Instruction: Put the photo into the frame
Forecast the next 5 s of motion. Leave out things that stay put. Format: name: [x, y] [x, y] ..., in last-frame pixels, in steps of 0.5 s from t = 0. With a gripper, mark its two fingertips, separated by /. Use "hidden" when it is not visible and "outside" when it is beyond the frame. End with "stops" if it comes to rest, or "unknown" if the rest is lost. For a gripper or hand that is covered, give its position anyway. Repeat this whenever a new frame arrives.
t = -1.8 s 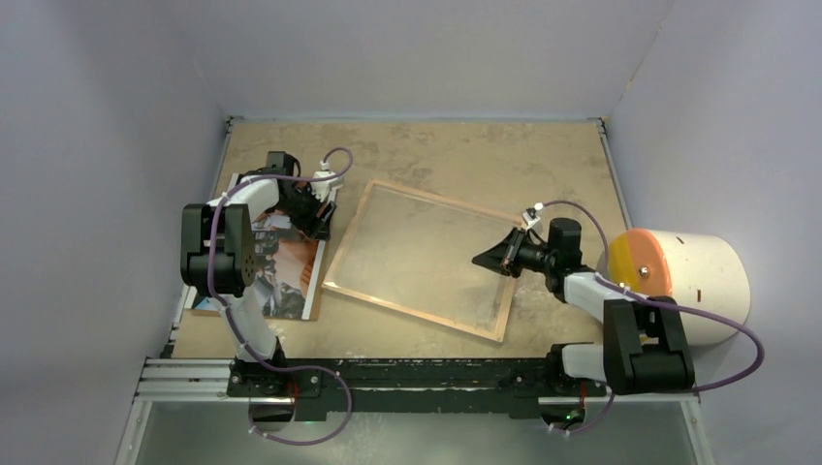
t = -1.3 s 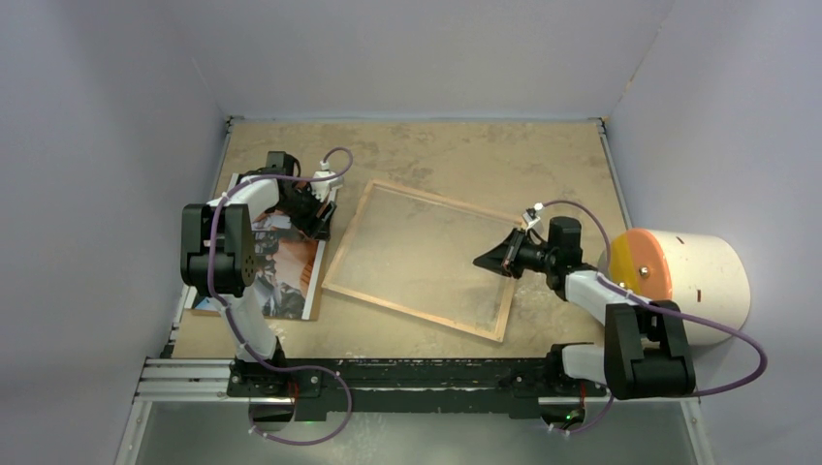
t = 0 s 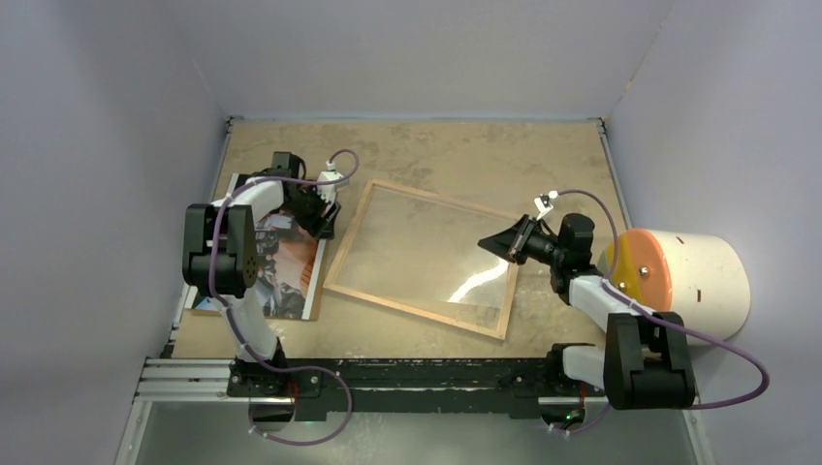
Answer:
robot's right gripper: [479, 241]/[479, 241] [471, 236]/[471, 236] [471, 243]/[471, 243] [473, 252]/[477, 257] [477, 248]/[496, 259] [483, 254]/[508, 266] [490, 254]/[516, 264] [488, 256]/[513, 266] [487, 252]/[510, 262] [484, 249]/[506, 258] [472, 256]/[495, 263]

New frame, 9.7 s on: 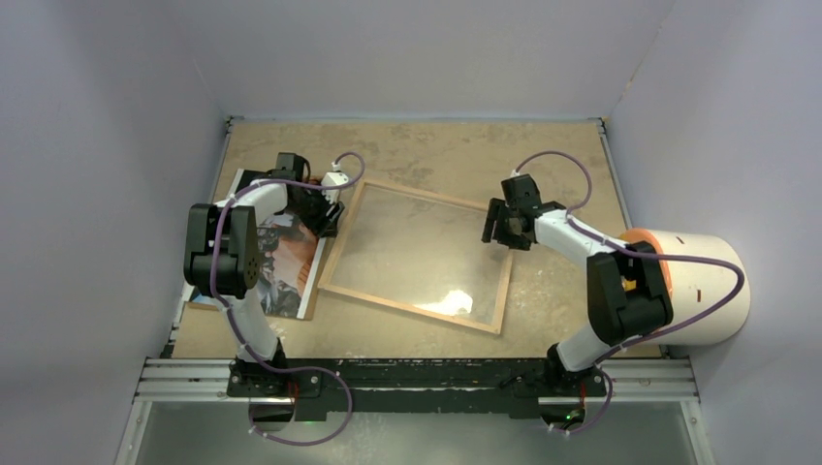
robot's left gripper: [329, 225]/[338, 236] [329, 226]/[338, 237] [329, 226]/[338, 238] [329, 225]/[338, 236] [329, 225]/[337, 236] [330, 226]/[338, 237] [329, 225]/[339, 240] [337, 243]/[349, 258] [342, 244]/[351, 252] [353, 225]/[359, 231] [374, 184]/[382, 193]
robot's right gripper: [483, 242]/[506, 247] [482, 238]/[502, 247] [471, 246]/[490, 256] [476, 248]/[500, 259] [476, 259]/[504, 270] [463, 252]/[495, 262] [449, 244]/[478, 254] [454, 249]/[485, 259] [470, 245]/[504, 253] [449, 193]/[480, 194] [479, 221]/[506, 231]

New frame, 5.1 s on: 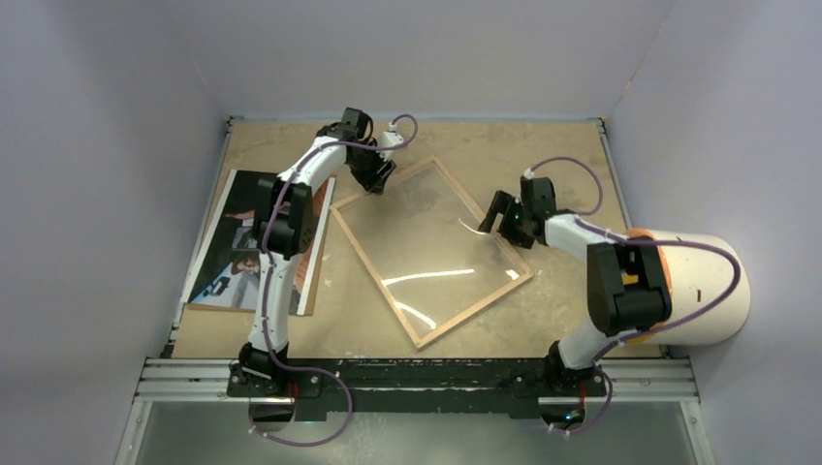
robot's left gripper: [373, 181]/[382, 192] [331, 195]/[349, 212] [332, 231]/[354, 235] [337, 227]/[351, 226] [335, 227]/[340, 226] [335, 232]/[345, 228] [335, 228]/[347, 223] [337, 226]/[341, 225] [333, 226]/[334, 226] [318, 211]/[322, 210] [320, 219]/[326, 220]
robot's right gripper: [480, 229]/[506, 240] [486, 245]/[512, 258] [483, 235]/[508, 246] [481, 235]/[504, 245] [480, 235]/[502, 245] [480, 235]/[502, 245] [480, 235]/[501, 244] [480, 237]/[499, 245] [480, 237]/[498, 245] [463, 237]/[486, 243] [457, 228]/[482, 235]

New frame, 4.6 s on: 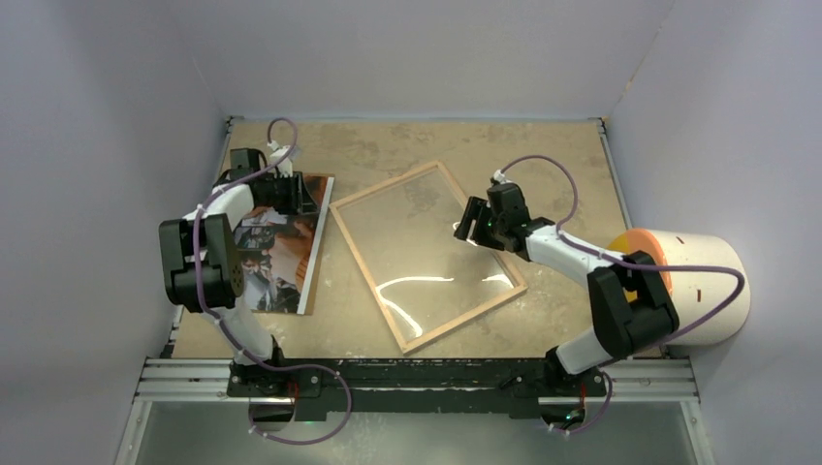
robot's left gripper: [313, 209]/[319, 209] [322, 220]/[328, 222] [327, 222]/[334, 224] [330, 221]/[337, 223] [328, 219]/[342, 227] [327, 216]/[343, 229] [329, 213]/[345, 233] [318, 205]/[337, 222] [314, 209]/[333, 226] [330, 235]/[347, 255] [331, 226]/[351, 245]
robot's right gripper: [457, 233]/[480, 239] [458, 229]/[483, 236] [441, 227]/[462, 235] [422, 233]/[442, 242] [437, 243]/[465, 250] [464, 258]/[495, 268] [427, 275]/[462, 269] [396, 344]/[419, 316] [407, 346]/[433, 318] [472, 230]/[507, 235] [472, 227]/[499, 237]

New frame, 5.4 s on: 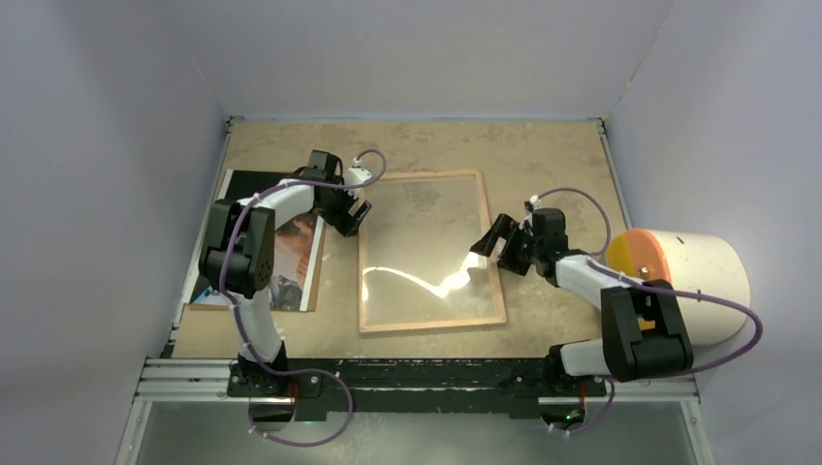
wooden picture frame: [428, 249] [423, 246] [422, 222] [418, 223] [407, 221] [416, 200] [445, 166] [499, 145] [550, 137] [565, 133] [574, 131]
clear plastic sheet: [428, 249] [423, 248] [426, 236] [443, 244] [452, 249] stops
robot's left gripper: [336, 215]/[357, 234] [339, 215]/[360, 233] [349, 215]/[367, 234] [347, 217]/[364, 233] [340, 224]/[358, 239] [326, 203]/[346, 219] [326, 204]/[343, 223] [370, 229]/[380, 255] [403, 227]/[411, 255] [453, 217]/[455, 250] [412, 200]/[417, 233]
robot's right gripper: [470, 248]/[493, 262] [473, 242]/[485, 262] [453, 216]/[448, 227] [431, 212]/[434, 221] [427, 207]/[436, 212] [443, 195]/[447, 198] [469, 163]/[472, 168] [534, 126]/[539, 130] [574, 140]/[580, 145] [590, 129]/[597, 134] [585, 131]/[592, 135]

